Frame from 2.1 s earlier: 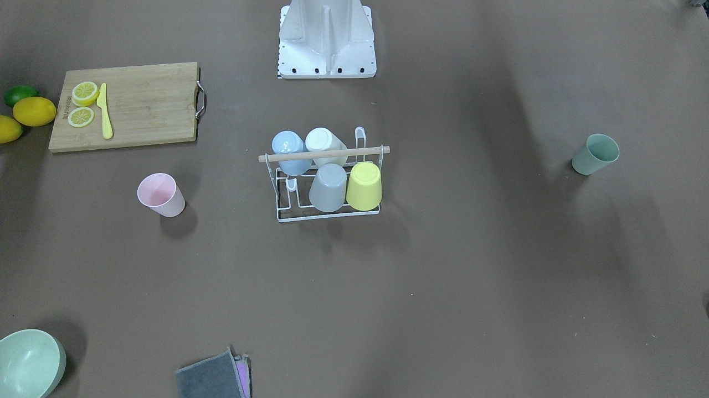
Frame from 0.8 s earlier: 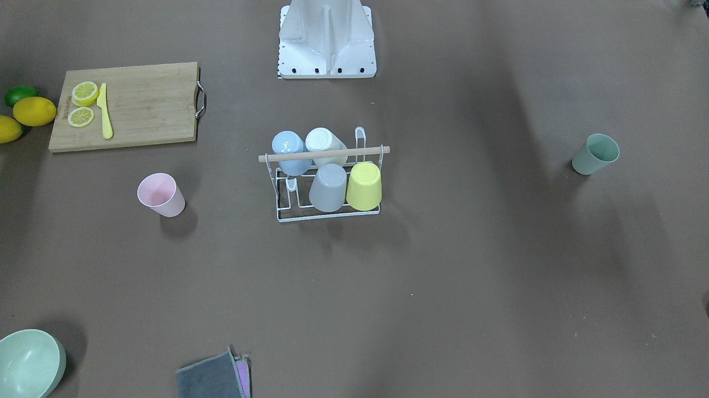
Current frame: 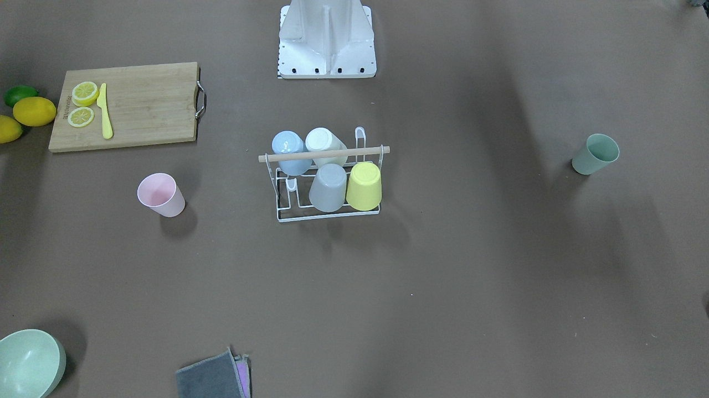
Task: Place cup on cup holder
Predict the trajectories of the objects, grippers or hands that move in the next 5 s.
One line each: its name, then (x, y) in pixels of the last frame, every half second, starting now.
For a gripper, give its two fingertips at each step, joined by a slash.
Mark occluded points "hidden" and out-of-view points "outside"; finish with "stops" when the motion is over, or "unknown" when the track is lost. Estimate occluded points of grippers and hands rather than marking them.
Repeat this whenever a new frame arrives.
robot's left gripper: outside outside outside outside outside outside outside outside outside/(673, 237) (670, 220)/(630, 231) (651, 200)/(611, 208)
robot's right gripper: outside outside outside (37, 232)/outside (106, 251)/(53, 253) (136, 253)/(88, 257) (161, 237)/(116, 241) (177, 221)/(135, 223) (180, 215)/(140, 215) (174, 211)/(135, 213) (175, 211)/(136, 214)

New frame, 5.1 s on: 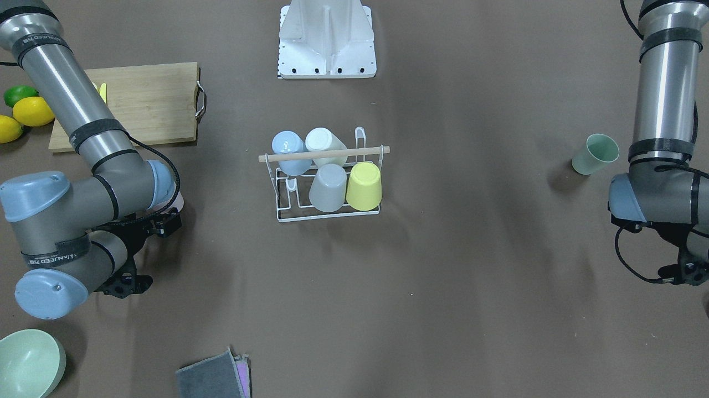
robot's left gripper: (649, 197)/(610, 205) (634, 186)/(596, 193) (629, 175)/(594, 182) (622, 169)/(587, 175) (619, 165)/(585, 171) (617, 163)/(583, 168) (613, 160)/(579, 165) (610, 156)/(577, 160) (603, 152)/(577, 155) stops
robot's right gripper: (176, 211)/(137, 213) (182, 208)/(143, 209) (188, 202)/(149, 203) (191, 197)/(153, 197) (190, 193)/(152, 193) (189, 188)/(151, 188) (189, 185)/(152, 186) (188, 184)/(161, 184) (189, 188)/(161, 186) (182, 198)/(152, 195) (170, 208)/(140, 206)

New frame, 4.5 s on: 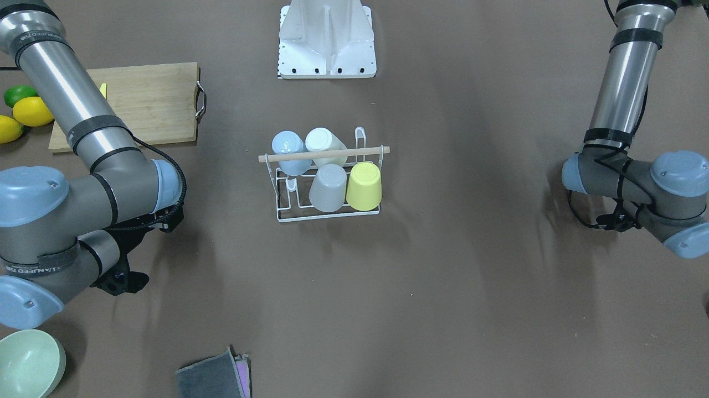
pink cup: hidden hidden hidden (157, 234) (157, 237) (158, 240) (153, 234) (147, 232) (142, 241) (137, 250) (134, 259)
green cup: hidden hidden hidden (632, 191) (638, 223) (644, 254) (615, 267) (581, 272) (543, 256) (505, 240) (468, 221)
robot's left gripper: (599, 153)/(575, 155) (603, 156)/(579, 158) (626, 167)/(602, 168) (641, 194)/(616, 194) (640, 238)/(614, 239) (649, 259)/(623, 258) (629, 273)/(601, 270) (594, 287)/(567, 283) (570, 288)/(547, 278) (517, 270)/(496, 253) (474, 243)/(451, 219)
robot's right gripper: (182, 198)/(152, 195) (170, 208)/(140, 207) (182, 225)/(152, 228) (191, 235)/(163, 245) (191, 237)/(164, 248) (188, 236)/(160, 244) (182, 230)/(154, 237) (179, 224)/(151, 232) (183, 221)/(153, 230) (179, 226)/(149, 237) (160, 254)/(128, 273)

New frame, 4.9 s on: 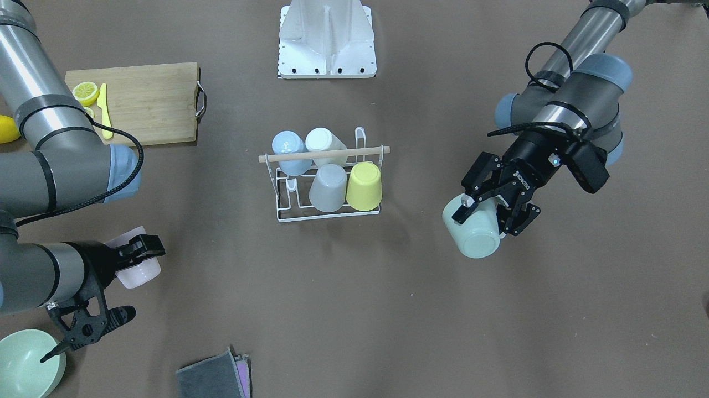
pink cup: (133, 258) (142, 270) (150, 282) (165, 277) (190, 253) (223, 234) (246, 216) (264, 199) (278, 190) (287, 197) (288, 193)
green cup: (472, 227) (442, 184) (413, 142) (393, 120) (386, 119) (379, 115) (374, 117) (370, 123) (367, 128) (366, 133) (367, 137)
robot's left gripper: (480, 247)/(457, 225) (436, 208)/(413, 180) (408, 159)/(387, 128) (392, 141)/(371, 112) (388, 140)/(365, 114) (386, 136)/(362, 112) (376, 135)/(353, 111) (378, 140)/(353, 118) (372, 149)/(347, 128) (372, 152)/(347, 132) (377, 153)/(351, 133)
robot's right gripper: (162, 250)/(131, 267) (147, 279)/(114, 304) (168, 281)/(135, 309) (195, 264)/(164, 295) (221, 249)/(192, 280) (255, 231)/(228, 264) (293, 201)/(270, 234) (304, 176)/(285, 208) (306, 183)/(289, 216) (313, 189)/(296, 220) (317, 182)/(301, 214)

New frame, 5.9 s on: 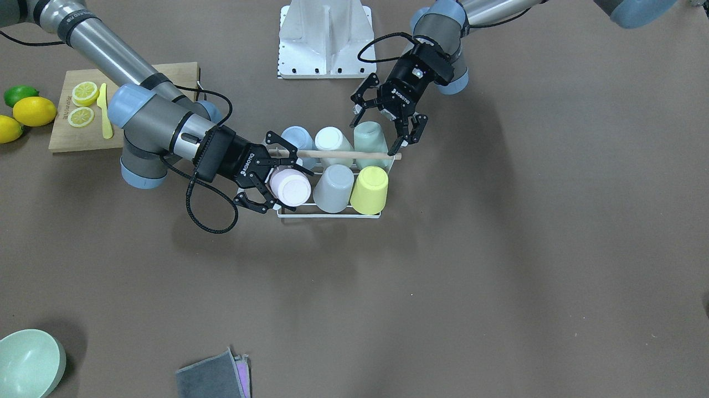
robot's left gripper: (389, 156)/(353, 131) (391, 157)/(355, 130) (403, 164)/(365, 138) (435, 188)/(394, 164) (507, 221)/(465, 203) (592, 252)/(546, 241) (651, 260)/(606, 257) (696, 254)/(648, 258) outside/(696, 235) outside outside
robot's right gripper: (314, 177)/(298, 209) (313, 171)/(291, 213) (303, 176)/(280, 222) (265, 204)/(231, 254) (187, 263)/(139, 303) (143, 255)/(83, 281) (48, 222)/outside outside outside outside outside

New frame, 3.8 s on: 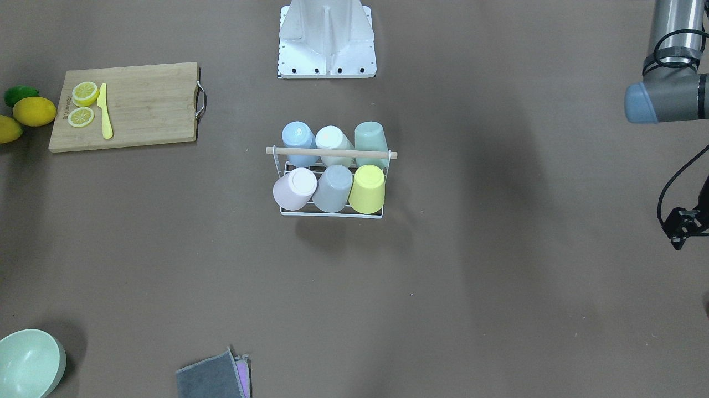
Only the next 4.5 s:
robot's left gripper: outside/(676, 247) outside outside outside outside outside outside outside outside outside

